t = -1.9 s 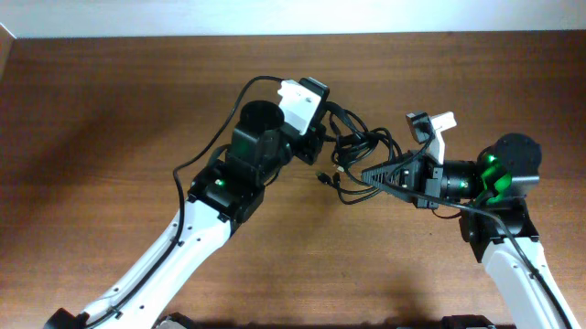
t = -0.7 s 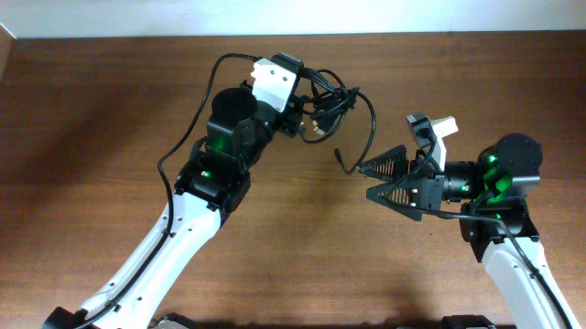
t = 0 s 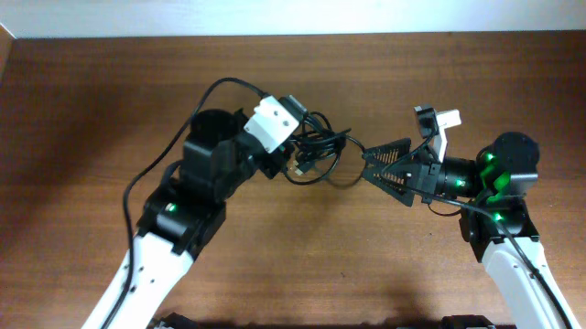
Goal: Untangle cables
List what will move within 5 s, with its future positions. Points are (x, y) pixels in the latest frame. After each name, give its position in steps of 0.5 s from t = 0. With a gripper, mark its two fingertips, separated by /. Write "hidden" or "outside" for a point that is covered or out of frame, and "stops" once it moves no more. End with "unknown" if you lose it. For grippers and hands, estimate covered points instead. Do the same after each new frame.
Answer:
tangled black cable bundle: (319, 147) (308, 127) (307, 124) (325, 145) (338, 152) (337, 137) (346, 138) (361, 147) (357, 139) (361, 137) (372, 142)
robot's left gripper: (293, 115)/(293, 115) (282, 104)/(283, 104) (260, 99)/(260, 99) (288, 123)/(288, 123) (321, 137)/(321, 137) (316, 117)/(316, 117) (325, 123)/(326, 123) (340, 129)/(340, 129) (322, 125)/(322, 125) (338, 127)/(338, 127) (361, 139)/(361, 139)
robot's right gripper: (365, 172)/(364, 155) (364, 158)/(366, 162) (365, 152)/(368, 161) (371, 133)/(372, 155) (371, 137)/(366, 154) (370, 144)/(364, 160) (370, 141)/(367, 150) stops

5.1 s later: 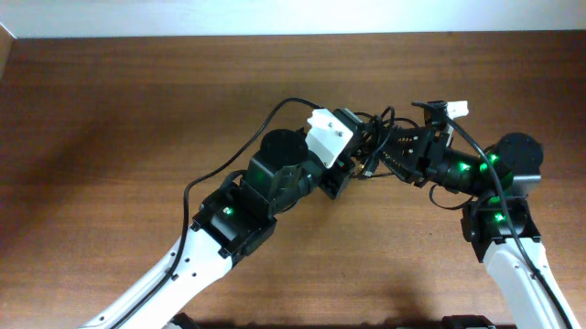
tangled black cable bundle: (374, 143) (376, 140) (370, 147) (365, 155) (361, 161) (365, 162) (360, 157) (355, 158) (354, 163) (324, 185) (320, 185)
robot's left gripper: (361, 139)/(361, 139) (363, 139)/(363, 139) (345, 131)/(345, 131) (330, 152)/(330, 152) (326, 183)/(326, 183) (350, 200)/(350, 201) (332, 170)/(333, 170) (313, 176)/(313, 176) (315, 185)/(315, 185) (296, 195)/(296, 195) (300, 180)/(300, 180)
robot's right gripper: (372, 138)/(370, 146) (372, 141)/(372, 141) (372, 140)/(372, 141) (373, 138)/(373, 138) (372, 138)/(372, 138) (373, 135)/(373, 135) (370, 135)/(370, 135) (368, 137)/(368, 137) (371, 131)/(371, 131) (373, 125)/(373, 122) (375, 120)/(376, 121)

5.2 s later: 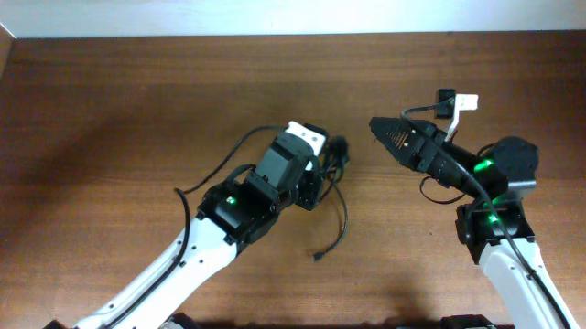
tangled black cable bundle: (331, 175) (337, 168) (333, 135) (346, 150) (342, 142) (346, 144) (350, 146) (353, 148) (347, 153) (345, 156) (348, 160)
robot's left gripper: (314, 167)/(314, 167) (318, 155)/(318, 155) (311, 127)/(311, 127) (331, 140)/(331, 140) (322, 130)/(322, 130) (331, 136)/(331, 136) (337, 129)/(337, 129) (347, 136)/(347, 136) (334, 130)/(334, 131) (316, 148)/(316, 148) (328, 168)/(328, 168)
robot's right gripper: (372, 122)/(374, 127) (370, 127)/(373, 138) (366, 139)/(368, 151) (366, 139)/(368, 151) (366, 139)/(368, 151) (366, 139)/(368, 151) (366, 146)/(367, 149) (366, 146)/(367, 149) (367, 146)/(367, 146) (370, 131)/(370, 131) (373, 122)/(373, 122)

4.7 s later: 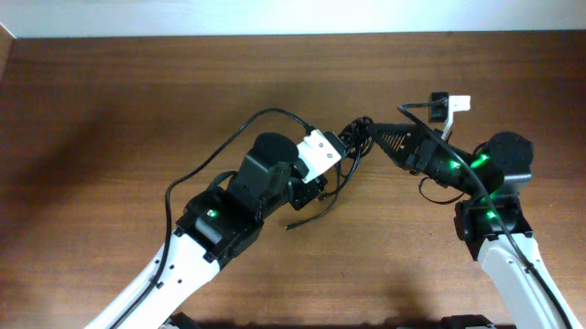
tangled black cable bundle: (346, 157) (349, 162) (352, 167) (355, 167) (355, 164) (355, 162) (355, 159) (364, 158) (375, 159) stops
robot's left gripper: (320, 154)/(320, 155) (329, 177)/(329, 178) (325, 197)/(325, 197) (320, 205)/(320, 205) (328, 173)/(328, 173) (334, 161)/(334, 161) (337, 156)/(337, 156) (351, 158)/(351, 158) (365, 164)/(365, 164) (352, 155)/(352, 155) (356, 170)/(356, 170)
robot's right gripper: (370, 128)/(370, 128) (373, 121)/(373, 121) (376, 119)/(376, 119) (385, 116)/(385, 116) (389, 129)/(389, 129) (387, 135)/(387, 136) (384, 138)/(384, 144) (383, 142)/(382, 146) (384, 143)/(384, 145) (384, 142)/(384, 143) (386, 137)/(386, 137)

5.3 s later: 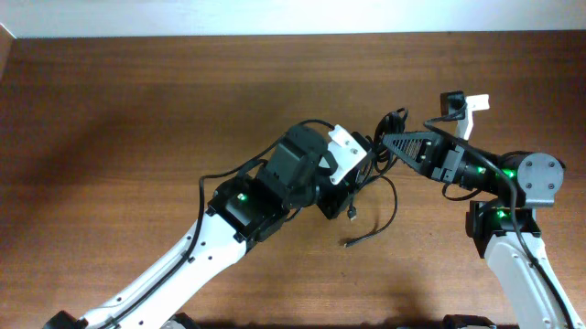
tangled black cable bundle: (378, 161) (376, 160) (342, 182) (343, 178) (350, 170) (351, 162) (348, 157) (333, 141) (341, 143) (353, 153) (353, 155)
robot's left gripper: (359, 179)/(359, 179) (357, 182)/(357, 182) (330, 183)/(330, 183) (337, 179)/(337, 179) (336, 171)/(336, 171) (328, 153)/(328, 153) (324, 149)/(324, 149) (304, 133)/(304, 133) (321, 141)/(321, 141) (329, 148)/(329, 148) (330, 154)/(330, 154)
robot's right gripper: (385, 138)/(385, 138) (386, 133)/(386, 133) (402, 112)/(401, 112) (402, 109)/(398, 112) (393, 120)/(388, 130) (390, 128)/(383, 141) (390, 127)/(382, 142) (394, 127)/(384, 150) stops

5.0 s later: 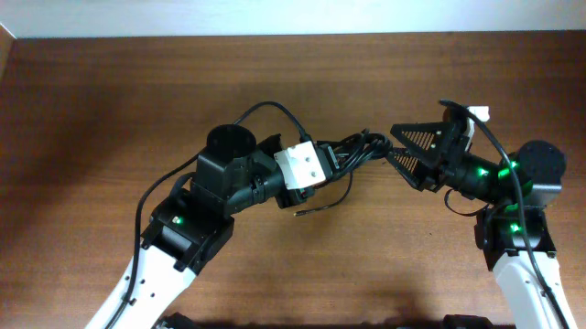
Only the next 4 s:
tangled black cable bundle: (353, 155) (353, 156) (355, 153) (352, 152) (346, 143) (348, 133) (359, 135) (363, 134) (367, 133)
robot's left gripper: (330, 154)/(330, 154) (332, 154)/(332, 154) (333, 150)/(333, 150) (334, 151)/(334, 151) (329, 129)/(329, 129) (332, 125)/(332, 125) (338, 134)/(338, 134) stops
robot's right gripper: (393, 131)/(385, 151) (393, 131)/(385, 151) (393, 130)/(385, 151) (393, 131)/(385, 151) (392, 131)/(384, 152) (381, 138)/(378, 149) (379, 136)/(377, 145) (372, 141)/(370, 147) (371, 142)/(371, 145)

